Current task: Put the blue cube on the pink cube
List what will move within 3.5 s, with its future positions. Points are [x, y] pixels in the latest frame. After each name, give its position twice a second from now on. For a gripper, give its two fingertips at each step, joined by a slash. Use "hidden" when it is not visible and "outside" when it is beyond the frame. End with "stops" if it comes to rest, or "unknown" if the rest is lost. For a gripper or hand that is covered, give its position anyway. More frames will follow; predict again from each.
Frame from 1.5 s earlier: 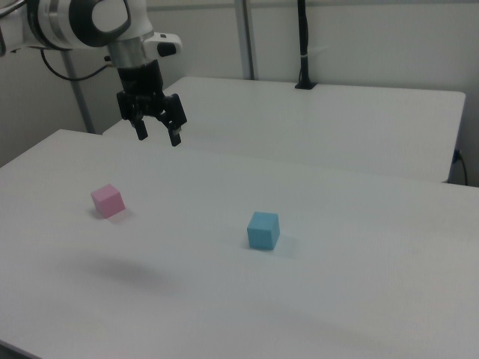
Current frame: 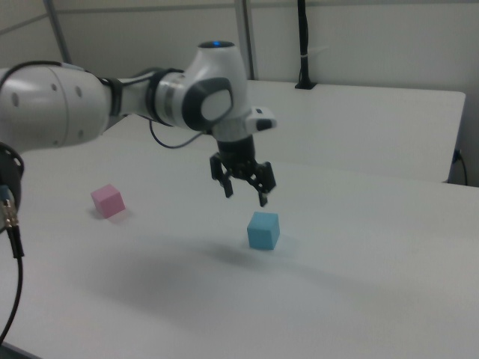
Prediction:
blue cube: [263, 230] [263, 230] [211, 201] [158, 171] [104, 171] [96, 175] [97, 178] [99, 182]
gripper: [263, 204]/[231, 196] [279, 229]/[245, 225] [264, 224]/[245, 222] [177, 171]/[160, 170] [106, 173]/[90, 171] [100, 179]/[83, 178] [110, 182]/[90, 181] [114, 152]/[86, 152]

